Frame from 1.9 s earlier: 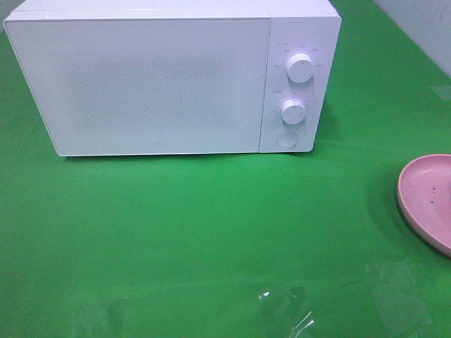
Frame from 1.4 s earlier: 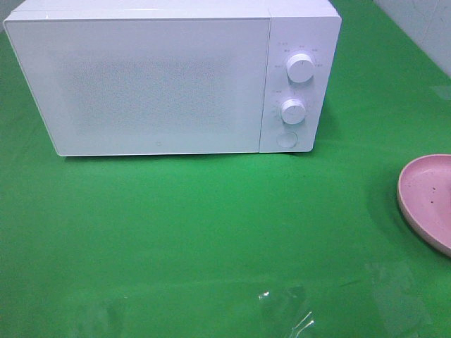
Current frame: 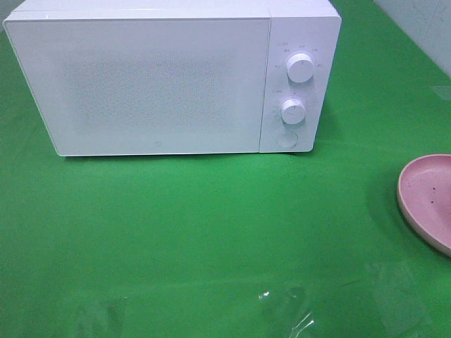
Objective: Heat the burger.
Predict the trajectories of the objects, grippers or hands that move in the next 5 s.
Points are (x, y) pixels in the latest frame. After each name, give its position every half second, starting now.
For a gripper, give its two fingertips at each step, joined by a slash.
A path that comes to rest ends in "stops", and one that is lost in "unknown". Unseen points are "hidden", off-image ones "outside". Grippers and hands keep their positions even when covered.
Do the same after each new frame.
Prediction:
black robot gripper: outside outside outside (447, 79)/(450, 80) (430, 83)/(434, 84) (408, 90)/(414, 90) (370, 105)/(376, 105) (343, 113)/(349, 113) (316, 121)/(322, 121) (297, 129)/(302, 130) (306, 135)/(308, 139)

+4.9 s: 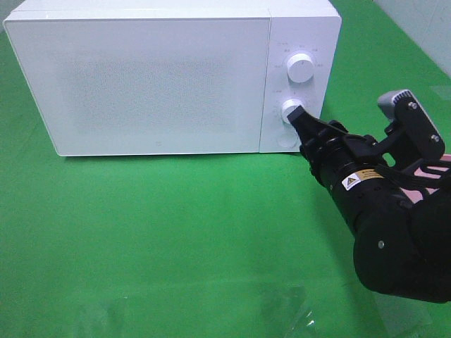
black robot gripper: (306, 135)/(309, 138) (304, 136)/(304, 142) (292, 146)/(293, 151) (289, 144)/(290, 149) (290, 134)/(291, 139) (291, 132)/(291, 137) (290, 136)/(290, 141) (286, 135)/(286, 140) stops

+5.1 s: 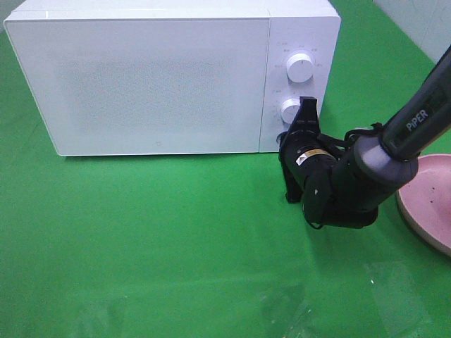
white microwave door: (144, 86) (128, 108) (112, 130) (99, 148) stops
black robot gripper: (284, 136)/(284, 141) (284, 136)/(284, 141) (284, 136)/(284, 141) (284, 136)/(284, 141) (283, 138)/(283, 143) (282, 142)/(283, 147) (282, 160)/(284, 165) (287, 182)/(291, 185) (316, 209)/(323, 210) (352, 211)/(370, 203) (388, 201)/(425, 188)

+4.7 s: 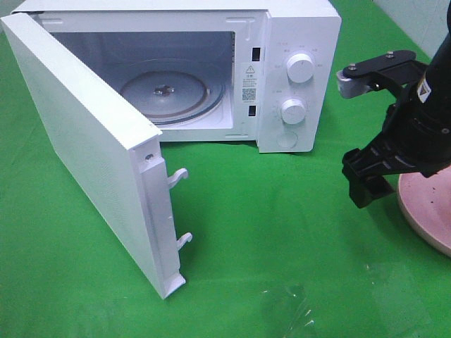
black robot gripper: (361, 205)/(387, 193) (406, 198)/(450, 184) (398, 209)/(450, 195) (386, 217)/(446, 201) (381, 228)/(439, 213) (385, 225)/(441, 213) (388, 231)/(429, 221) (410, 227)/(423, 221) (417, 225)/(429, 218) (426, 223)/(438, 215) (435, 226)/(445, 219)

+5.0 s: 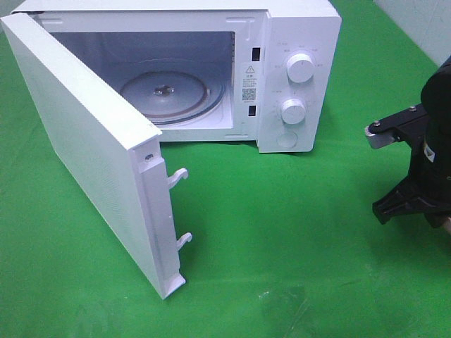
pink plate: (450, 200) (449, 197) (447, 195) (442, 194) (426, 200) (410, 205) (400, 201) (396, 191) (390, 176) (369, 175) (348, 180)
burger: hidden hidden hidden (447, 184) (435, 183) (422, 181) (414, 171) (407, 156) (399, 136) (372, 132) (342, 133)
black robot gripper: (435, 226)/(445, 219) (437, 229)/(444, 221) (438, 233)/(443, 224) (438, 237)/(441, 228) (436, 249)/(439, 238) (434, 260)/(436, 249) (436, 257)/(438, 246) (438, 244)/(440, 233) (436, 229)/(438, 218) (420, 227)/(422, 216) (401, 232)/(402, 221)

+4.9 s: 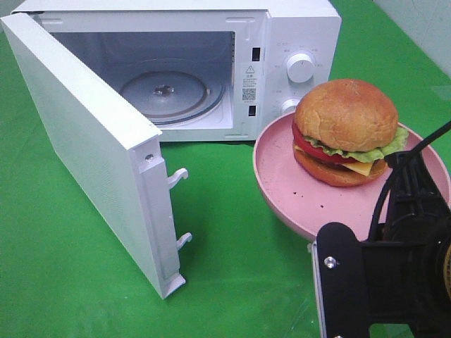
pink plate: (351, 179) (334, 183) (319, 177) (303, 170) (288, 163) (279, 175) (271, 187) (275, 191) (282, 194) (273, 181) (254, 166)
burger: (347, 132) (324, 134) (309, 130) (294, 125) (278, 120) (265, 134) (251, 147) (254, 152) (260, 154) (256, 143) (245, 130)
black robot gripper: (405, 231)/(406, 220) (386, 235)/(388, 224) (375, 227)/(375, 216) (363, 219)/(363, 208) (352, 211)/(350, 200) (345, 225)/(339, 215) (338, 239)/(328, 230) (340, 242)/(331, 233) (346, 242)/(337, 234) (336, 226)/(328, 218) (309, 199)/(304, 190)

